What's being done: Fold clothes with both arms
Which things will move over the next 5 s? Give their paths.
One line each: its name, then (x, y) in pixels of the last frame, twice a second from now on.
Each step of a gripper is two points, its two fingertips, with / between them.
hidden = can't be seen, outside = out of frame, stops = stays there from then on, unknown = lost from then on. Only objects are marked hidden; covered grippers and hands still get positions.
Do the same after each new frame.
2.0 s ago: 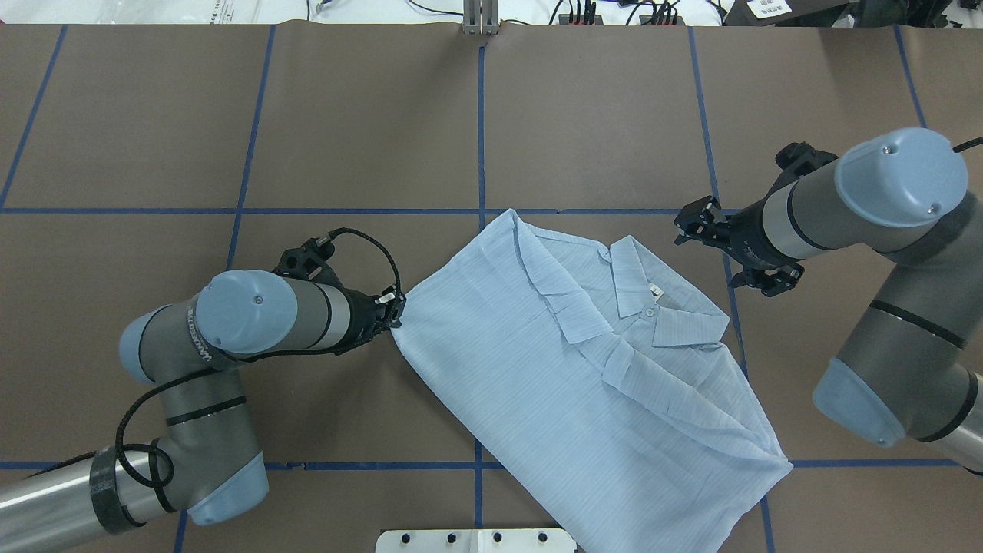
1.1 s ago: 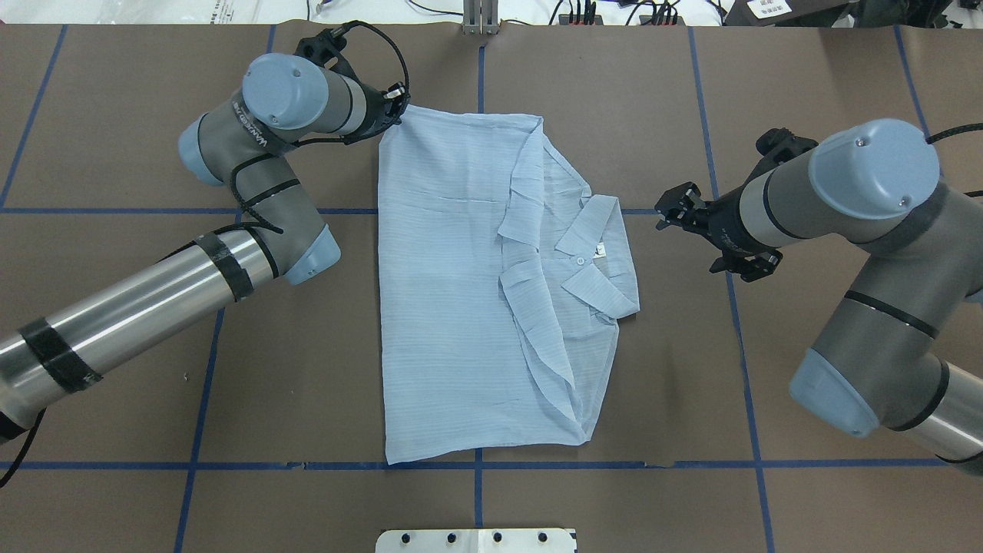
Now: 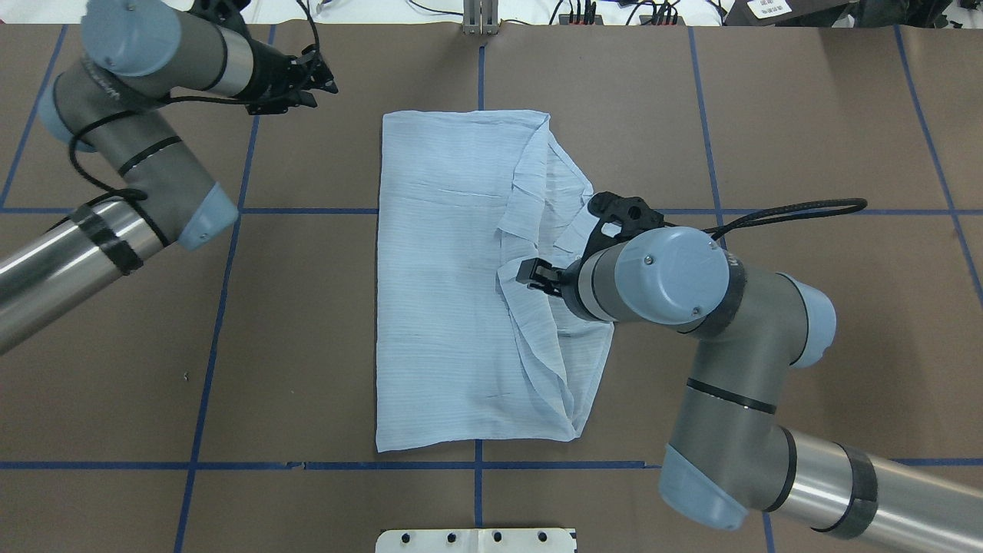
robot's left gripper: (315, 102)/(334, 89) (260, 130)/(279, 117) (248, 142)/(267, 129) (245, 145)/(264, 132) (244, 146)/(264, 133) (245, 146)/(264, 132) (249, 143)/(269, 129) stops
robot's right gripper: (534, 283)/(590, 303) (522, 341)/(580, 325) (515, 351)/(564, 319) (523, 366)/(567, 328) (525, 371)/(568, 333) (542, 365)/(584, 327) (607, 358)/(650, 319) (631, 360)/(678, 323) (594, 318)/(644, 286) (545, 252)/(593, 225) (568, 215)/(615, 188)

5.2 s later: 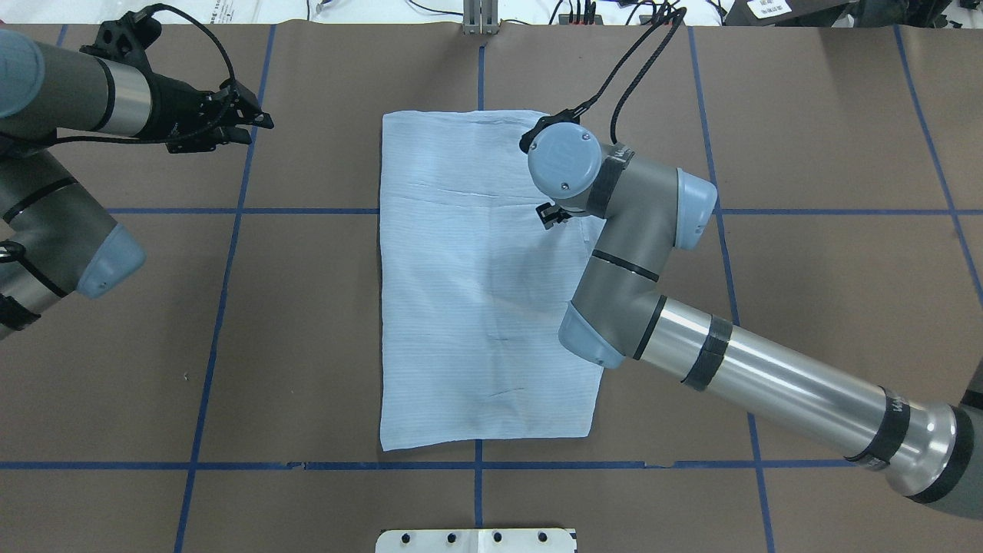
robot's left gripper: (252, 137)/(273, 123) (254, 135)/(274, 120) (254, 135)/(274, 121) (254, 138)/(274, 123) (256, 136)/(276, 122) (256, 135)/(276, 121) (255, 135)/(276, 121) (254, 133)/(275, 119) (257, 133)/(277, 118) (296, 189)/(314, 171) (341, 338)/(356, 316)
robot's right gripper: (586, 215)/(633, 187) (595, 224)/(649, 203) (562, 288)/(618, 305) (541, 348)/(576, 390) (551, 376)/(580, 429) (556, 386)/(584, 437) (555, 391)/(582, 438) (561, 402)/(572, 422) (565, 403)/(566, 404) (563, 405)/(564, 406) (563, 411)/(564, 412)

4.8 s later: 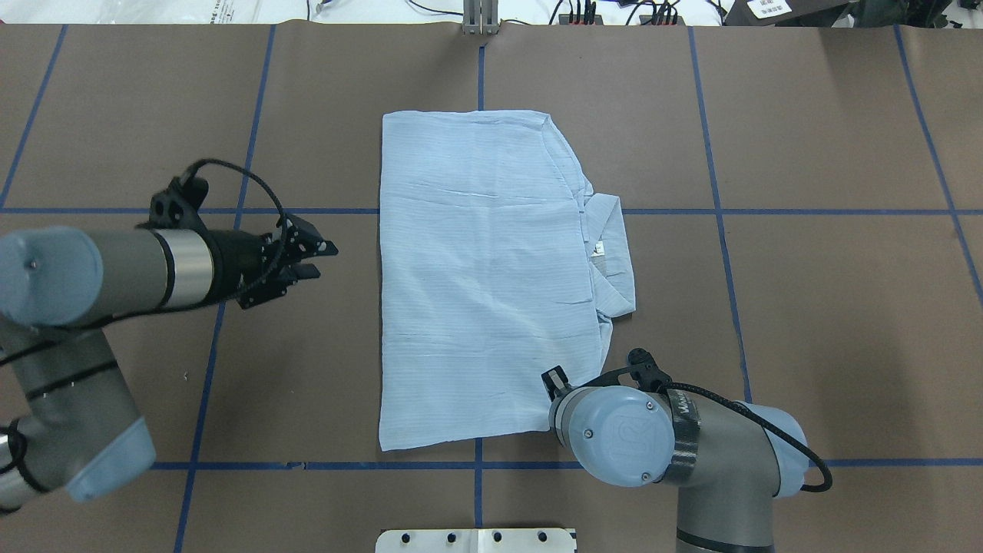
light blue shirt: (493, 276) (493, 276) (493, 276) (493, 276) (493, 276) (493, 276) (493, 276) (497, 282) (508, 298) (508, 267) (507, 250)
robot's left gripper: (320, 270)/(336, 250) (356, 402)/(372, 380) (387, 441)/(404, 420) (383, 444)/(400, 422) (375, 446)/(393, 425) (378, 447)/(394, 428) (393, 438)/(393, 438) (403, 440)/(403, 439) (410, 394)/(410, 394) (409, 260)/(409, 260) (411, 192)/(411, 192)
robot's right gripper: (563, 410)/(564, 411) (563, 411)/(564, 412) (564, 412)/(564, 413) (563, 412)/(564, 413) (564, 412)/(564, 413) (562, 412)/(563, 413) (562, 412)/(563, 413) (571, 440)/(571, 441) (593, 406)/(593, 407) (578, 284)/(578, 285) (555, 200)/(555, 200)

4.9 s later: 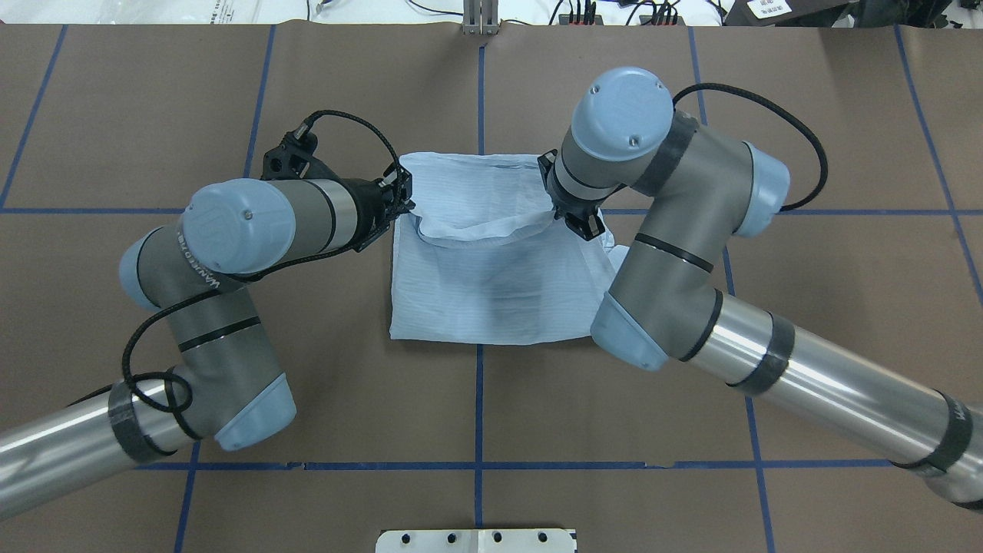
robot's left gripper: (409, 203)/(409, 202) (415, 157)/(415, 157) (404, 153)/(404, 153) (386, 150)/(398, 137) (366, 153)/(380, 143) (284, 147)/(313, 140) (127, 158)/(177, 166) outside/(11, 179) outside outside outside
robot's right gripper: (559, 211)/(559, 212) (544, 170)/(544, 171) (543, 165)/(547, 171) (548, 133)/(577, 164) (586, 123)/(629, 154) (694, 119)/(745, 138) (822, 133)/(877, 139) (956, 189)/outside outside outside outside

